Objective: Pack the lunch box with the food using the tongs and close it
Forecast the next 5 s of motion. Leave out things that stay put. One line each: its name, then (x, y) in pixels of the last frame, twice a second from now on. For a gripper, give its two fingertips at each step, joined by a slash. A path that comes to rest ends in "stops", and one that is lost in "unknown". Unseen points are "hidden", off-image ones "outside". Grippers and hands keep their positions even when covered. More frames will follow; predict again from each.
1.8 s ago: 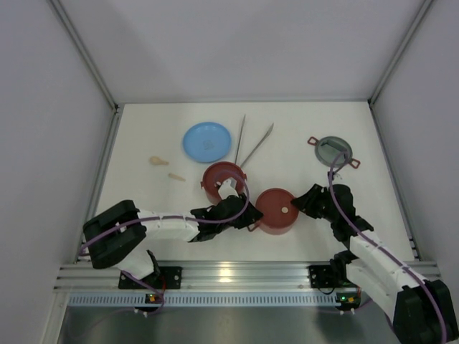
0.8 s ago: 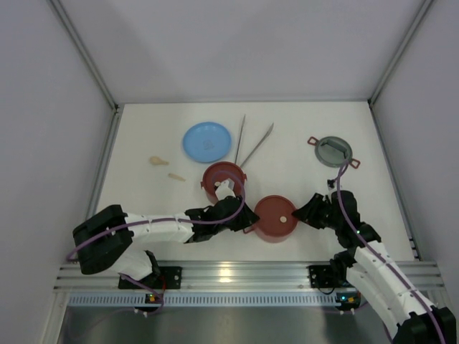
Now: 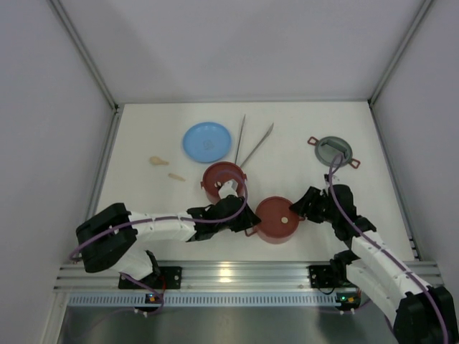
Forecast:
robot's right gripper: (291, 206)/(300, 210) (290, 205)/(297, 207) (290, 205)/(296, 206) (290, 205)/(294, 206) (291, 207)/(299, 210) (293, 213)/(299, 215) (293, 213)/(297, 215) (293, 213)/(297, 215) (293, 214)/(297, 216) (292, 216)/(296, 217) (291, 219)/(295, 220)

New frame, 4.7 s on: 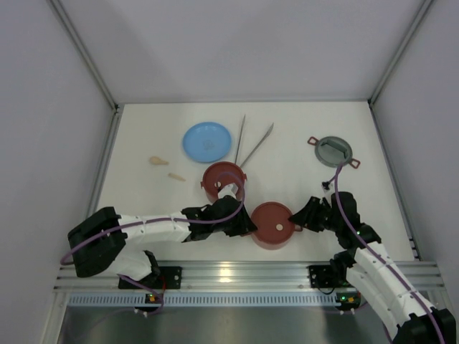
robot's left gripper: (249, 230)/(256, 229) (249, 230)/(255, 229) (249, 230)/(255, 229) (249, 230)/(256, 229) (249, 230)/(256, 229) (249, 229)/(255, 228) (250, 225)/(256, 224) (250, 219)/(255, 218) (249, 220)/(257, 219) (248, 215)/(254, 215) (249, 214)/(255, 214)

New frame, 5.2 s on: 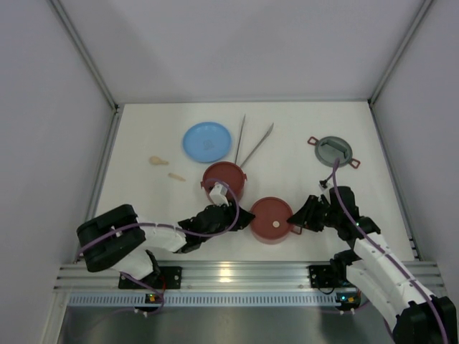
red lidded lunch box tier with latches: (272, 220) (269, 223) (270, 216) (270, 209) (271, 202) (267, 195) (255, 186) (240, 178) (229, 174) stops
robot's left gripper: (249, 216)/(255, 216) (246, 221)/(252, 221) (246, 215)/(252, 216) (247, 210)/(253, 210) (246, 204)/(253, 204) (243, 198)/(250, 198) (230, 191)/(238, 191) (215, 182)/(223, 181) (205, 179)/(212, 178) (208, 183)/(215, 181) (202, 178)/(209, 176)
robot's right gripper: (289, 220)/(293, 221) (288, 221)/(291, 223) (288, 214)/(292, 215) (289, 206)/(293, 208) (289, 198)/(293, 200) (286, 191)/(290, 192) (272, 179)/(277, 181) (256, 167)/(260, 168) (245, 164)/(250, 165) (232, 157)/(233, 157) (228, 159)/(229, 159)

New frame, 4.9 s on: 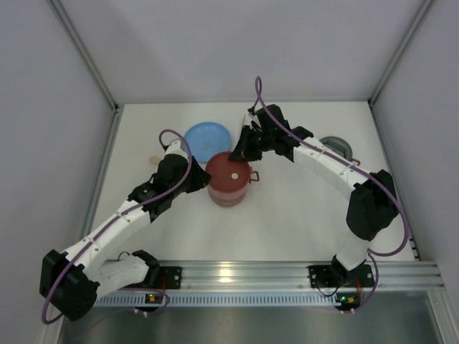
robot's left gripper: (203, 179)/(210, 177) (203, 176)/(209, 175) (204, 175)/(209, 173) (204, 173)/(209, 171) (204, 172)/(209, 171) (203, 171)/(208, 170) (203, 171)/(208, 169) (205, 168)/(209, 167) stops
robot's right gripper: (229, 159)/(230, 160) (228, 155)/(229, 155) (250, 148)/(256, 149) (268, 170)/(273, 171) (267, 181)/(269, 181) (253, 184)/(255, 185) (252, 189)/(254, 189) (243, 204)/(245, 203) (252, 200)/(257, 200) (259, 203)/(260, 203) (249, 200)/(250, 200)

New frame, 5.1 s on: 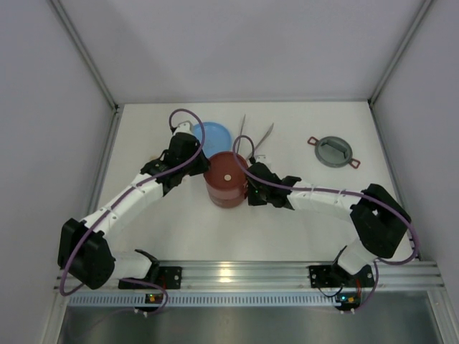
robot's left gripper: (205, 165)/(209, 164) (205, 166)/(209, 165) (204, 172)/(207, 170) (208, 179)/(211, 177) (209, 181)/(213, 179) (193, 178)/(202, 175) (186, 186)/(187, 186) (197, 189)/(197, 188) (203, 190)/(203, 190) (202, 190)/(203, 189) (188, 186)/(188, 186)
robot's right gripper: (248, 199)/(249, 199) (253, 197)/(254, 196) (253, 183)/(254, 183) (232, 161)/(233, 160) (227, 167)/(228, 167) stops

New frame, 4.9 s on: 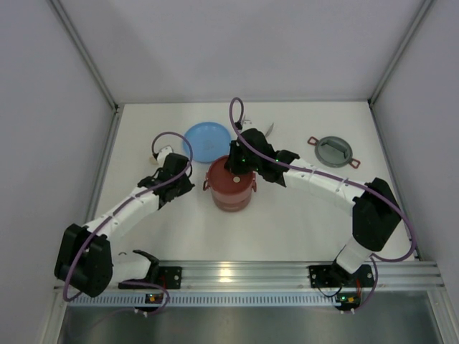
robot's left gripper: (187, 186)/(188, 185) (204, 186)/(204, 186) (207, 185)/(208, 185) (188, 178)/(193, 176) (165, 181)/(174, 175) (159, 169)/(167, 162) (162, 168)/(169, 161) (161, 164)/(167, 158) (158, 165)/(164, 159) (157, 164)/(161, 160) (157, 166)/(159, 165)
robot's right gripper: (226, 167)/(226, 167) (226, 167)/(226, 167) (226, 166)/(227, 166) (226, 165)/(227, 165) (239, 172)/(245, 171) (266, 165)/(275, 164) (280, 177)/(290, 175) (283, 179)/(292, 177) (281, 181)/(290, 179) (281, 183)/(288, 180) (282, 184)/(288, 182)

